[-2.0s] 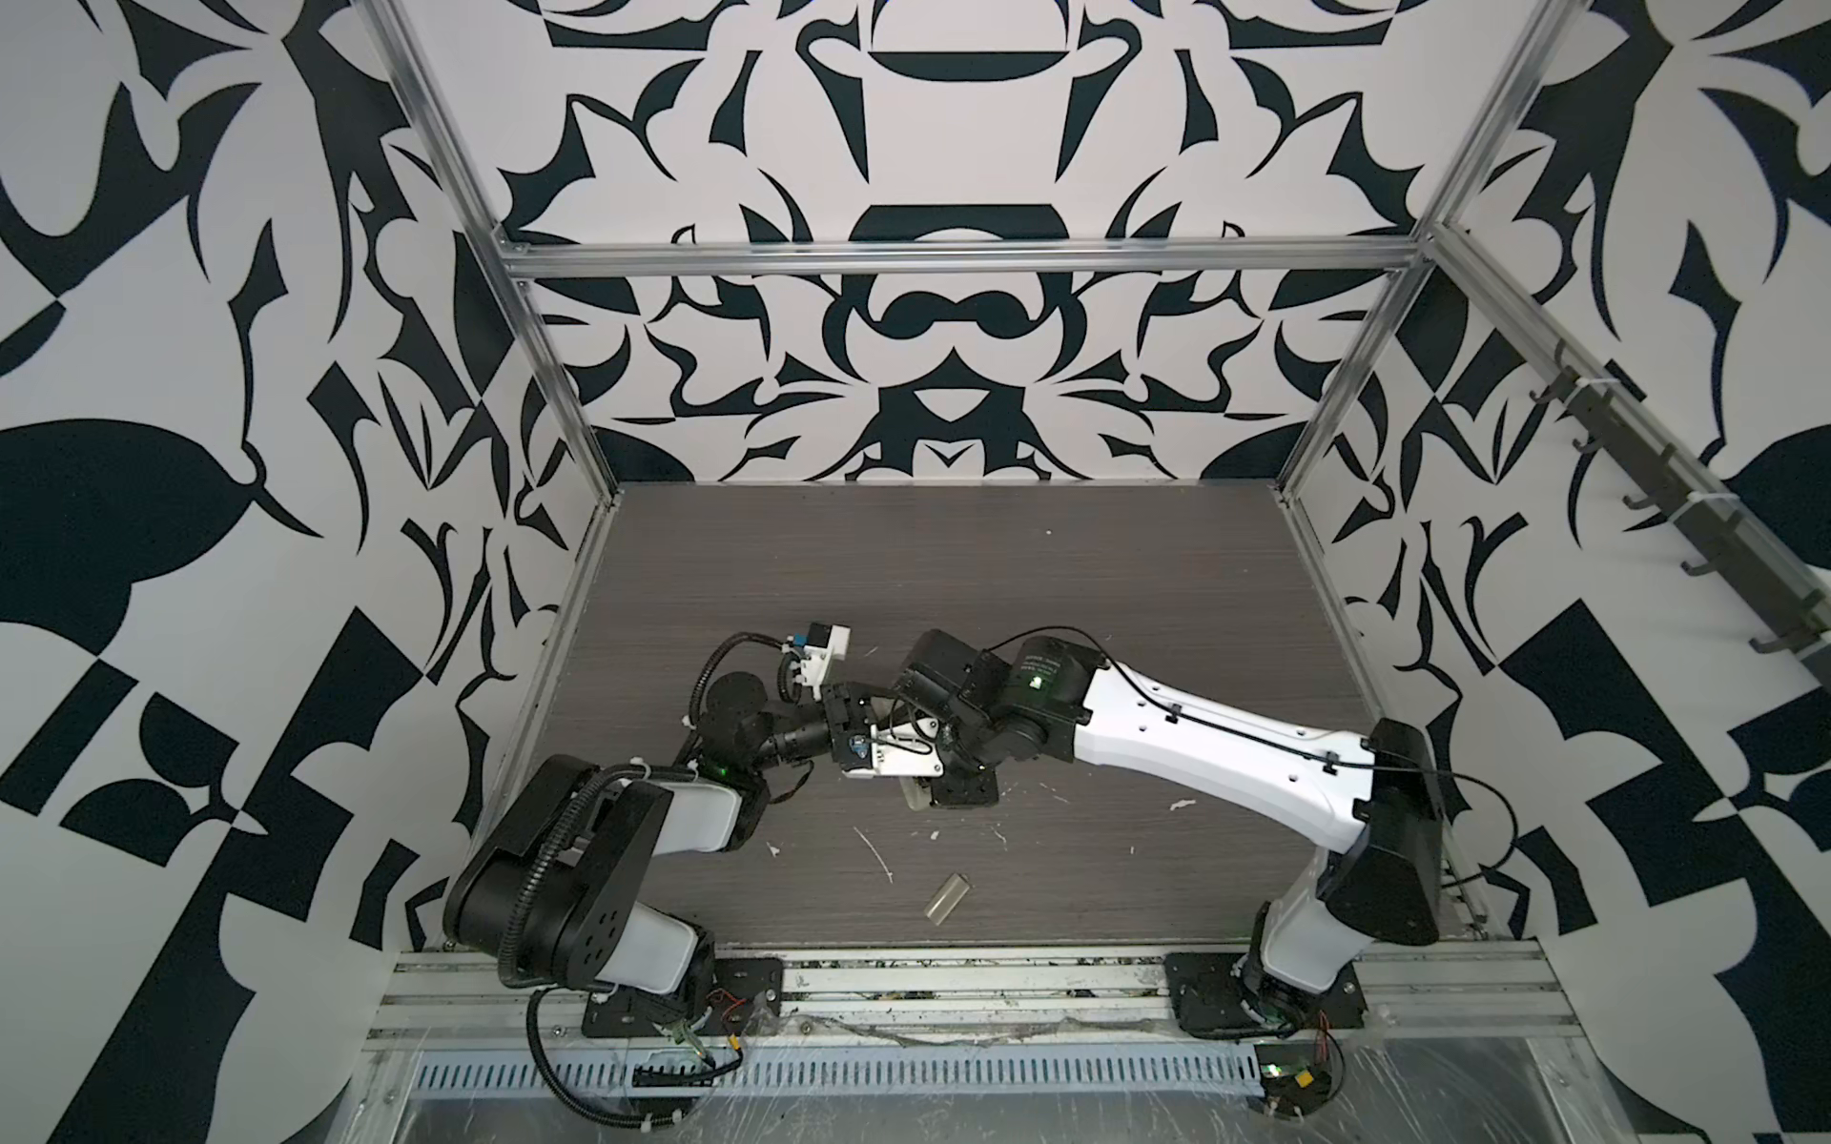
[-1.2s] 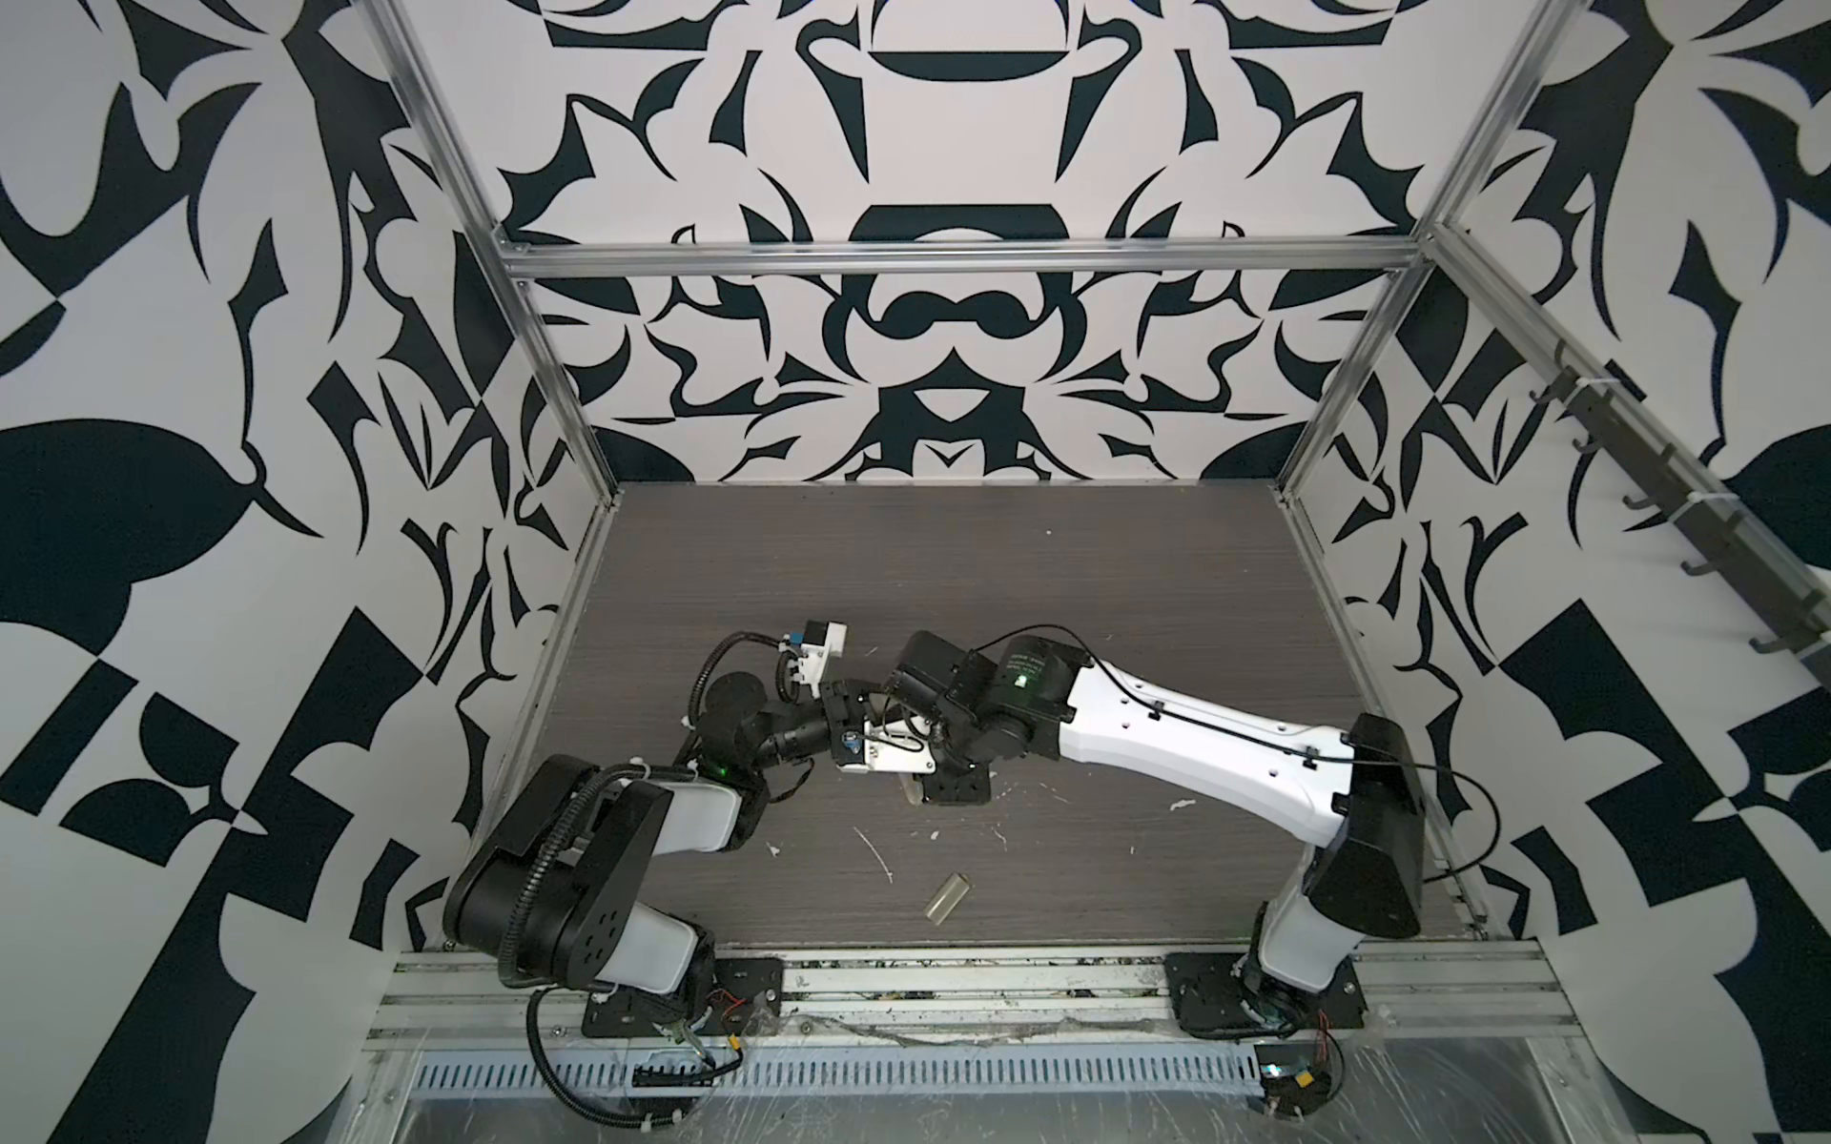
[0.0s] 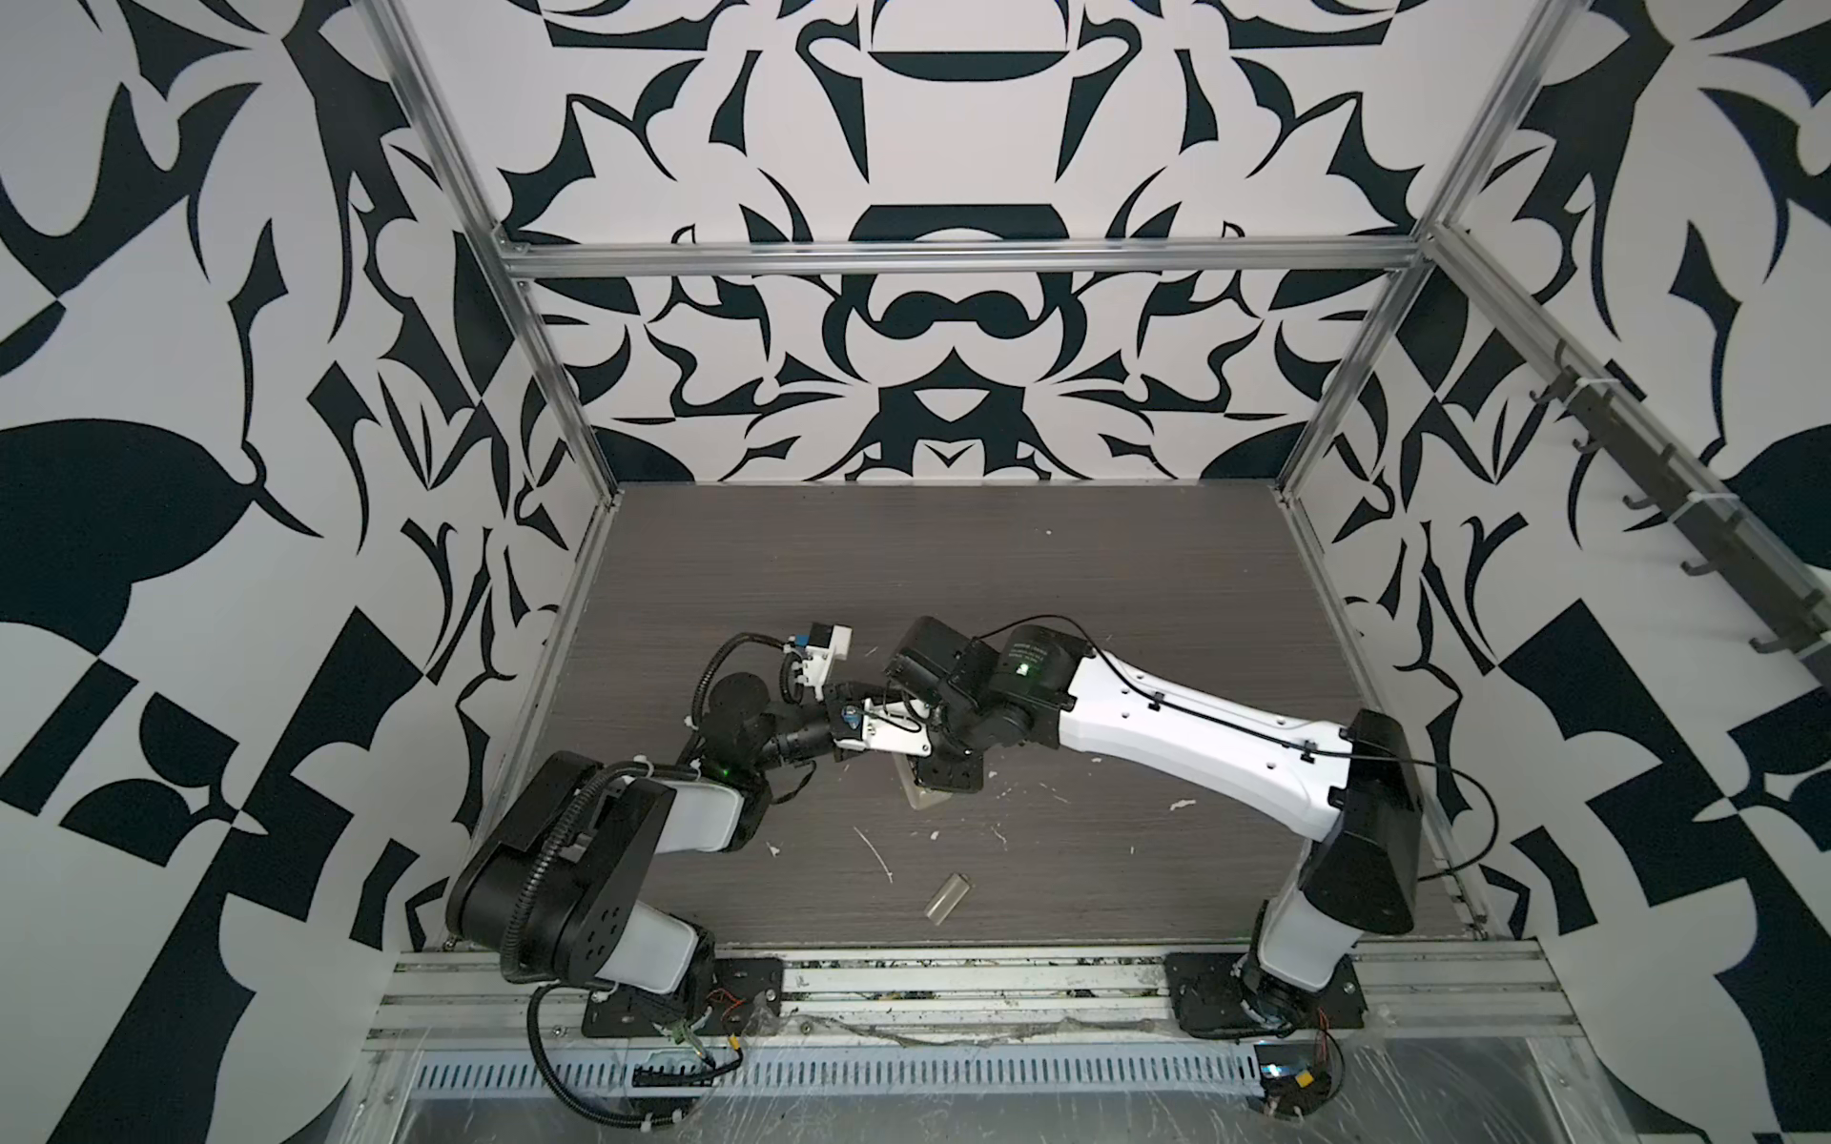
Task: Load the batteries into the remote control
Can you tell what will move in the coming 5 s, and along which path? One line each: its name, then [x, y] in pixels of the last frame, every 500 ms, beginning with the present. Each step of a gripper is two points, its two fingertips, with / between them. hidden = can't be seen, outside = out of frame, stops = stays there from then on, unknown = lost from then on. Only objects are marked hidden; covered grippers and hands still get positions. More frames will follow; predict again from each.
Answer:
beige remote control: [910, 761] [913, 764] [905, 758] [879, 751] [846, 748] [827, 746] [821, 746] [820, 748] [823, 754] stops
robot's left gripper: [917, 706]/[919, 701] [917, 709]/[919, 704] [911, 709]/[914, 704] [869, 702]/[875, 696] [824, 704]/[833, 698] [808, 703]/[818, 700] [811, 705]/[822, 703] [805, 706]/[816, 704] [810, 711]/[822, 710] stops
robot's right gripper: [917, 757]/[917, 755] [916, 759]/[916, 758] [910, 758]/[914, 736] [937, 783]/[951, 758] [939, 813]/[978, 799] [966, 839]/[1012, 847] [946, 827]/[987, 846] [935, 855]/[973, 877] [935, 866]/[971, 888] stops

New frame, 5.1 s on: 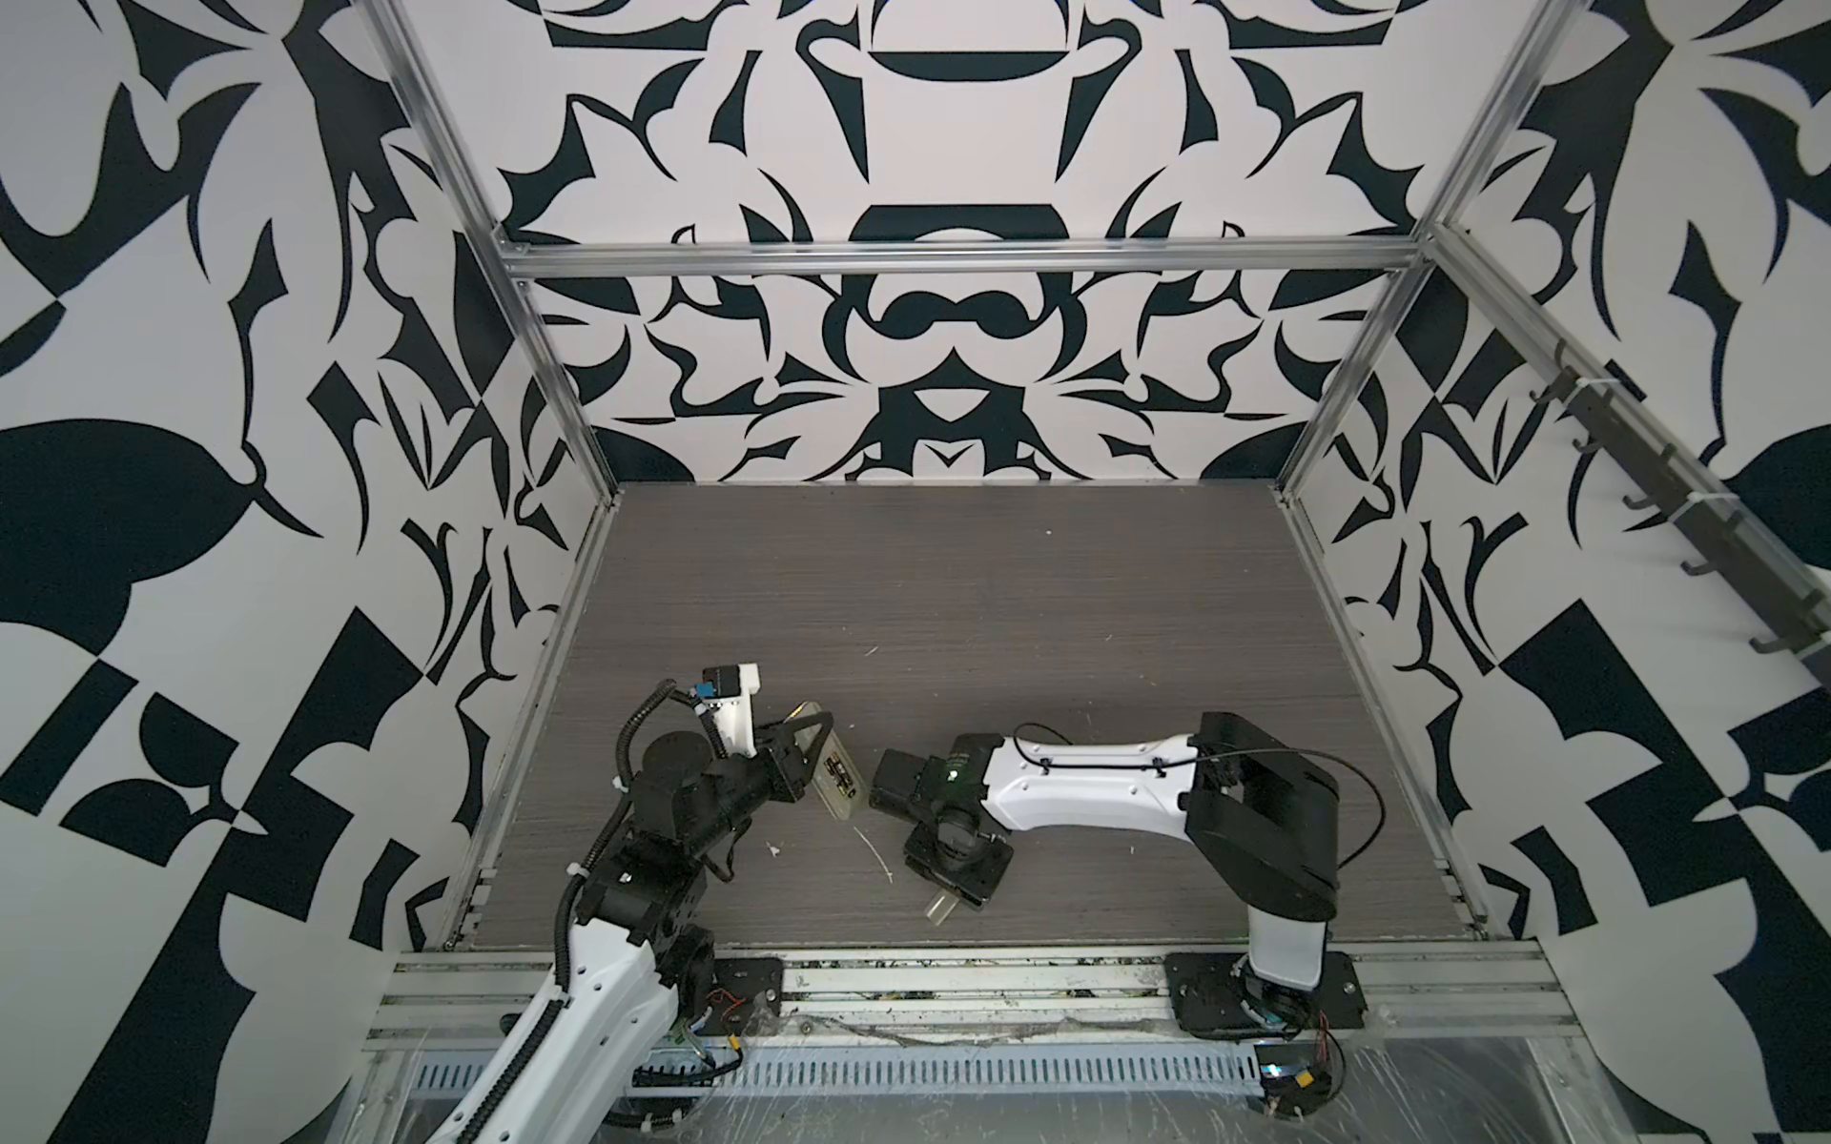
beige remote control: [830, 761] [832, 765] [838, 766] [844, 768] stops
beige battery cover: [947, 898] [941, 901] [954, 884] [991, 812] [986, 754] [984, 755] [991, 762] [993, 766] [996, 769] hidden hidden
robot's left gripper: [819, 719]/[831, 719] [823, 723]/[834, 723] [830, 726]/[841, 725] [837, 721]/[848, 721] [851, 733]/[861, 733] stops
robot's right gripper: [934, 876]/[969, 899] [935, 880]/[961, 897] [943, 880]/[960, 892] [1004, 796]/[1022, 802] [976, 736]/[994, 733] [973, 741]/[989, 734] [981, 755]/[999, 749] [977, 755]/[997, 747] [977, 767]/[1011, 754] [983, 784]/[1019, 772] [967, 790]/[1002, 779]

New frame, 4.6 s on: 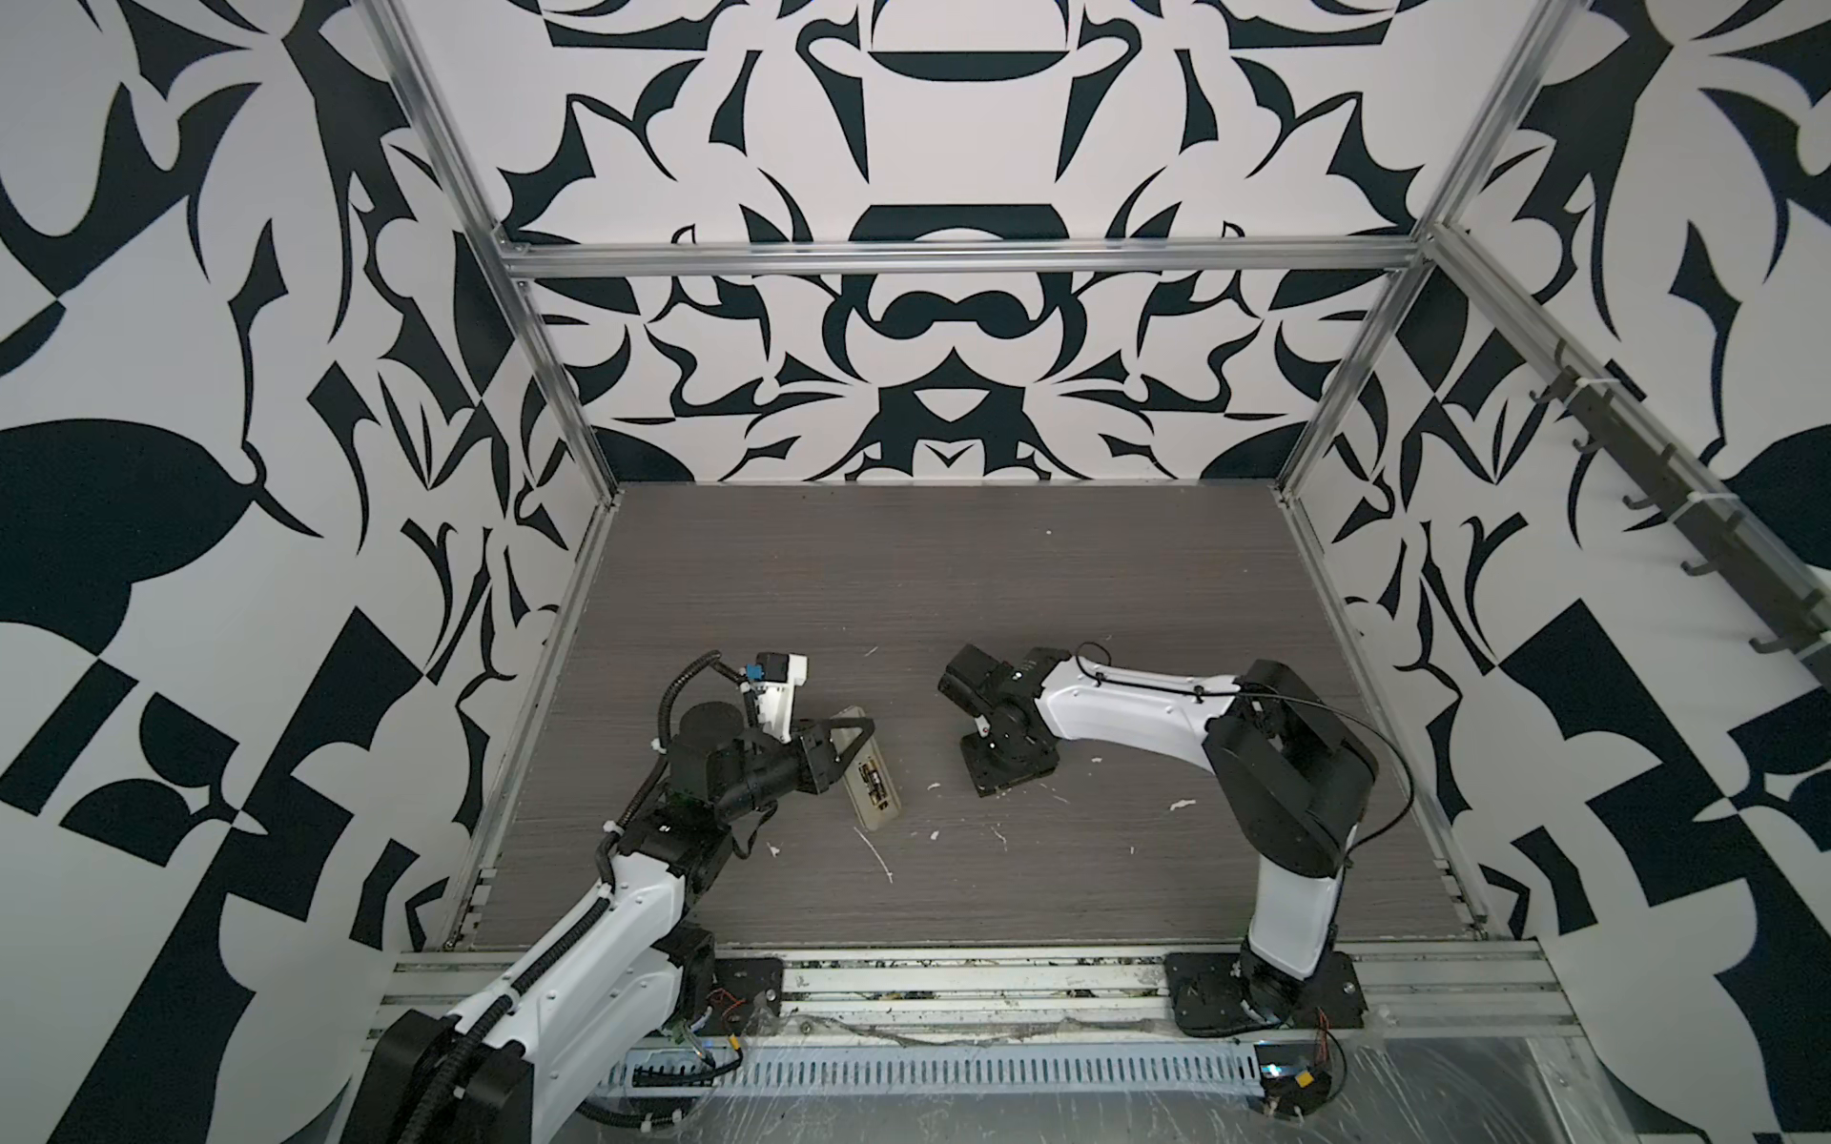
robot's right gripper: [981, 786]/[1016, 774] [958, 793]/[993, 782] [918, 781]/[952, 769] [920, 745]/[947, 732] [934, 732]/[973, 709] [959, 742]/[997, 720] [958, 739]/[992, 720] [963, 745]/[994, 728] stops

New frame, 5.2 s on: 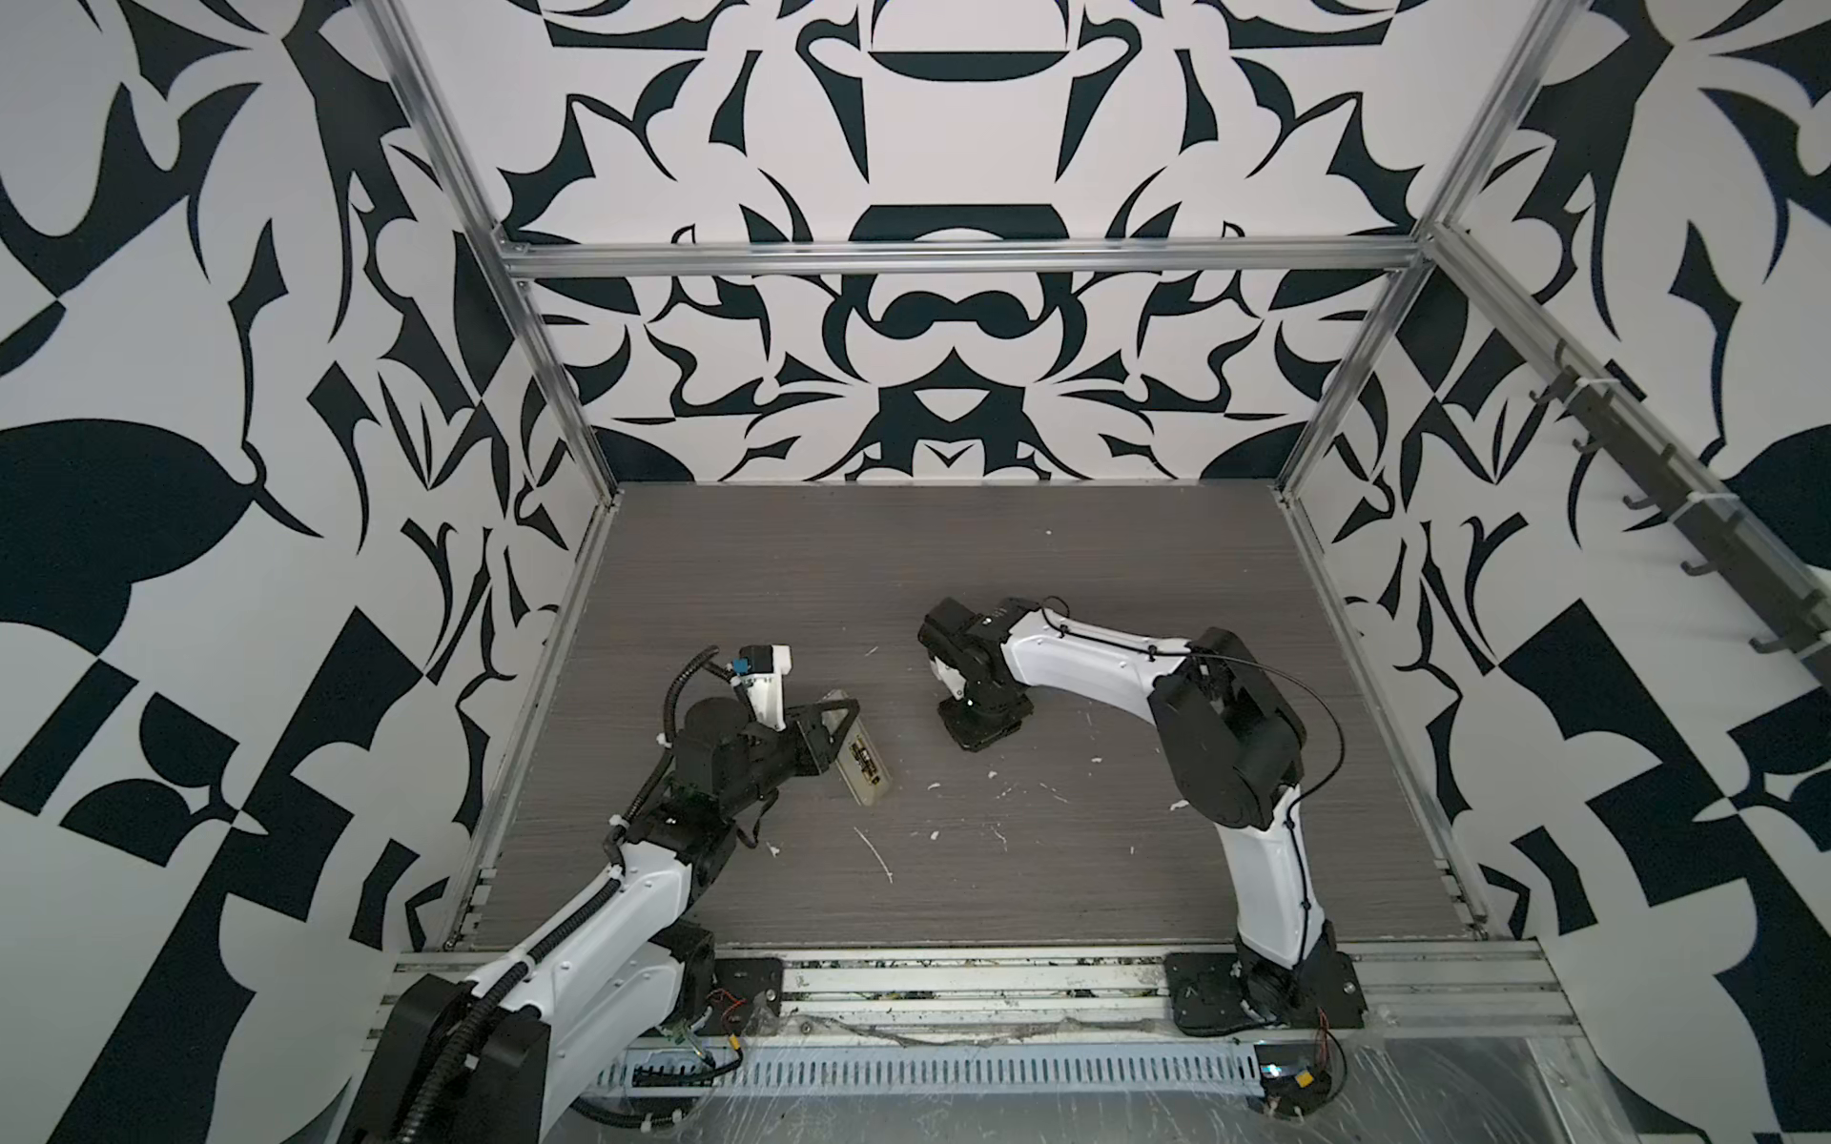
robot's left gripper: [845, 707]/[856, 705] [849, 697]/[858, 695] [853, 684]/[861, 681] [853, 679]/[861, 677] [851, 681]/[858, 678] stops
robot's right gripper: [972, 746]/[986, 738] [979, 736]/[993, 728] [955, 724]/[969, 712] [913, 728]/[927, 714] [894, 726]/[907, 712] [892, 738]/[905, 724] stops

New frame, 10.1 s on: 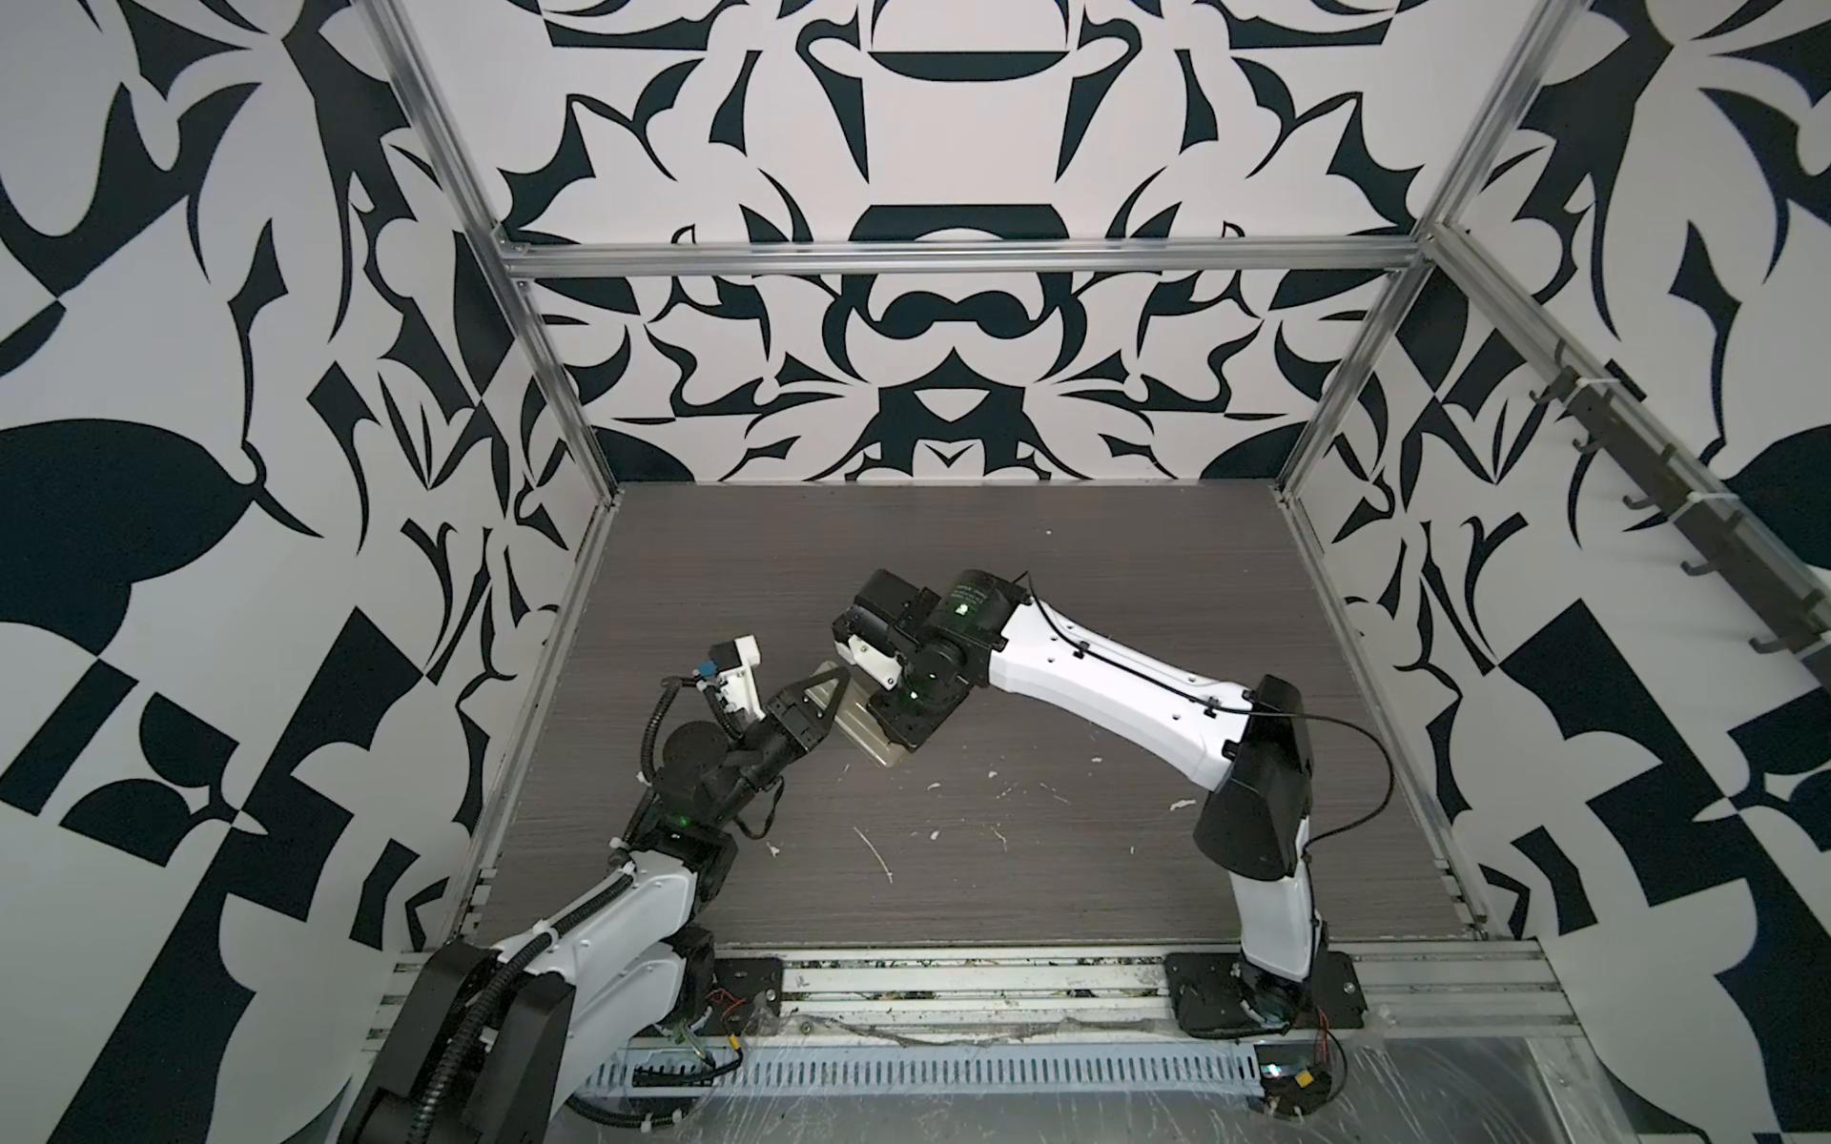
beige remote control: [867, 715] [867, 715] [867, 712] [865, 699] [867, 692] [867, 693] [866, 692] [864, 686] [864, 686] [890, 646] [904, 606]
beige battery cover: [875, 726] [875, 726] [875, 724] [874, 710] [875, 704] [875, 705] [874, 704] [873, 698] [873, 698] [898, 658] [913, 615]
robot's left gripper: [843, 677]/[848, 673] [844, 678]/[849, 674] [845, 673]/[850, 669] [848, 661]/[853, 657] [850, 654]/[856, 650] [851, 655]/[857, 651] [851, 654]/[857, 650] [852, 649]/[858, 645] [852, 649]/[858, 644] [853, 652]/[874, 642] [888, 626]/[896, 648]
robot's right gripper: [891, 734]/[917, 709] [889, 733]/[914, 709] [890, 726]/[916, 700] [874, 736]/[907, 692] [867, 729]/[899, 685] [864, 730]/[899, 681] [864, 729]/[888, 694] [865, 723]/[888, 690] [866, 721]/[889, 688] [890, 688]/[915, 660] [905, 659]/[922, 630]

